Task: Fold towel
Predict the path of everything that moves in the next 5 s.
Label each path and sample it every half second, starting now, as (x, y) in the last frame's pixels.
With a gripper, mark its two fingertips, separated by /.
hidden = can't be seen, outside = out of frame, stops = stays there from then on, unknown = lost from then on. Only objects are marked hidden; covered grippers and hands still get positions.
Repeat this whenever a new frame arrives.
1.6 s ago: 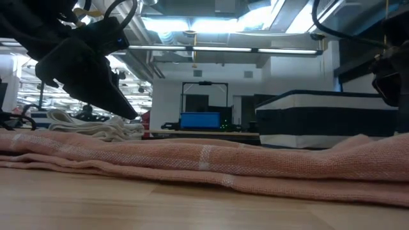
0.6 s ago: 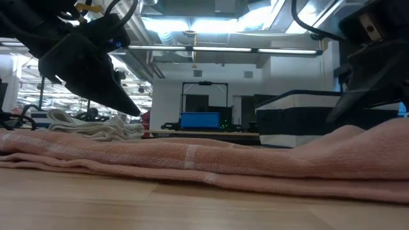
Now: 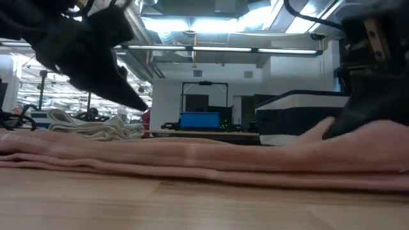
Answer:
pink towel: (204, 158) (191, 151) (178, 143) (165, 135) (166, 136) (185, 134) (180, 134) (185, 131) (160, 136) (153, 137) (151, 141)
robot's left gripper: (144, 108)/(142, 106) (174, 107)/(170, 104) (205, 164)/(203, 168) (214, 150)/(213, 154) (152, 142)/(145, 144) (190, 162)/(188, 165) (134, 110)/(125, 108) (119, 157)/(110, 158) (120, 152)/(111, 154) (95, 125)/(84, 123) (92, 101)/(81, 96)
robot's right gripper: (324, 153)/(326, 156) (357, 135)/(359, 137) (345, 102)/(346, 103) (240, 42)/(241, 44) (238, 57)/(240, 60) (213, 35)/(213, 37) (196, 34)/(197, 37) (172, 39)/(173, 41) (136, 62)/(137, 65) (140, 74)/(142, 78) (127, 57)/(143, 89)

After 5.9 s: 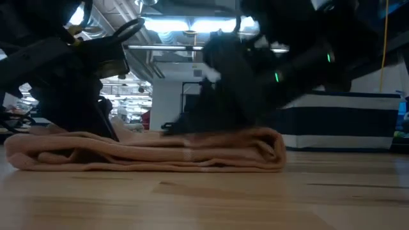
pink towel: (146, 149) (142, 150) (143, 150) (152, 148) (164, 147) (167, 147) (167, 147) (168, 148) (170, 149) (168, 148) (166, 146)
robot's left gripper: (111, 165)/(106, 166) (121, 97)/(114, 88) (164, 103)/(163, 98) (132, 148)/(129, 143) (112, 144)/(115, 130) (108, 104)/(95, 85) (124, 89)/(96, 86) (121, 104)/(89, 114) (141, 112)/(119, 127) (141, 132)/(117, 148) (150, 126)/(148, 128)
robot's right gripper: (160, 122)/(172, 129) (161, 167)/(171, 164) (192, 59)/(196, 76) (209, 153)/(213, 151) (206, 122)/(204, 107) (226, 19)/(217, 48) (210, 38)/(214, 63) (206, 47)/(211, 69) (203, 50)/(209, 72) (205, 44)/(209, 73) (189, 13)/(195, 50)

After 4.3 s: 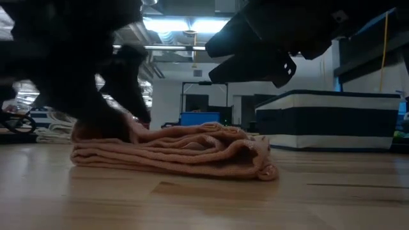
robot's left gripper: (151, 115)/(133, 127) (148, 127)/(137, 136) (154, 124)/(153, 125) (162, 122)/(162, 122) stops
robot's right gripper: (204, 45)/(208, 71) (201, 36)/(206, 67) (164, 41)/(178, 61) (149, 104)/(172, 106) (151, 111)/(174, 110) (163, 127)/(179, 124) (177, 108)/(179, 107) (224, 125)/(224, 124) (229, 115)/(229, 109) (233, 143)/(231, 131) (223, 133)/(223, 121)

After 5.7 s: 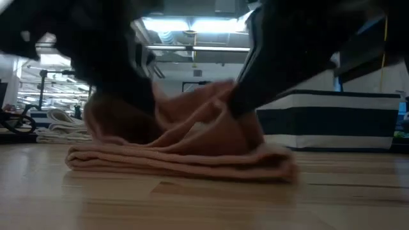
pink towel: (178, 137) (197, 131) (214, 125) (224, 121) (217, 157) (217, 157) (224, 160) (219, 158) (219, 158) (221, 158) (151, 141)
robot's left gripper: (159, 116)/(158, 116) (161, 93)/(160, 93) (181, 65)/(181, 64) (197, 41)/(197, 40) (189, 42)/(182, 18) (157, 95)/(148, 88) (155, 156)/(147, 161) (163, 99)/(163, 93) (173, 152)/(170, 140) (175, 162)/(172, 153) (146, 123)/(146, 123)
robot's right gripper: (228, 109)/(228, 108) (278, 89)/(277, 88) (295, 87)/(294, 86) (311, 90)/(307, 88) (362, 112)/(332, 102) (267, 67)/(260, 64) (245, 150)/(241, 150) (219, 134)/(218, 135) (221, 141)/(220, 140) (221, 140)/(220, 140) (240, 109)/(238, 109)

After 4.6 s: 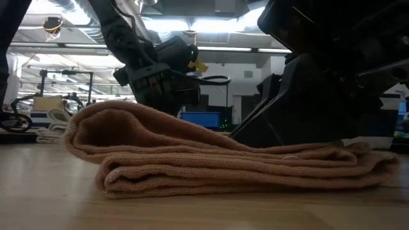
pink towel: (221, 158) (133, 137) (119, 126) (105, 114) (102, 109) (105, 107) (108, 107) (111, 106) (112, 105) (102, 88) (112, 72)
robot's left gripper: (176, 156)/(174, 151) (136, 109)/(135, 108) (98, 79)/(98, 79) (103, 77)/(103, 77) (101, 72)/(100, 72) (108, 66)/(108, 66) (110, 65)/(110, 65) (113, 63)/(112, 63) (115, 63)/(114, 63) (109, 31)/(106, 29) outside
robot's right gripper: (221, 141)/(220, 140) (240, 91)/(238, 92) (237, 87)/(235, 88) (229, 81)/(229, 83) (181, 70)/(184, 69) (160, 71)/(167, 85) (151, 80)/(160, 93) (126, 80)/(136, 93) (132, 88)/(133, 89) (120, 62)/(120, 63) (125, 44)/(125, 45)

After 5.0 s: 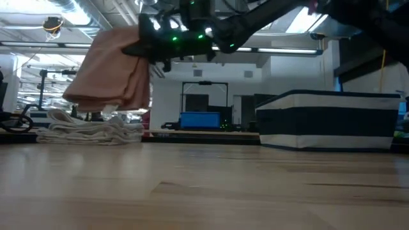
pink towel: (112, 72) (99, 100) (95, 110) (95, 116) (91, 109) (88, 102) (95, 107) (109, 120) (136, 127) (161, 132) (162, 134)
robot's left gripper: outside outside outside outside outside outside outside outside outside outside (125, 3)/(128, 2)
robot's right gripper: (125, 44)/(125, 45) (108, 49)/(108, 50) (111, 75)/(111, 75) (122, 97)/(122, 98) (120, 92)/(124, 96) (114, 49)/(114, 50) (108, 53)/(108, 54) (113, 71)/(113, 72) (141, 100)/(142, 101) (165, 122)/(165, 122) (181, 134)/(183, 135)

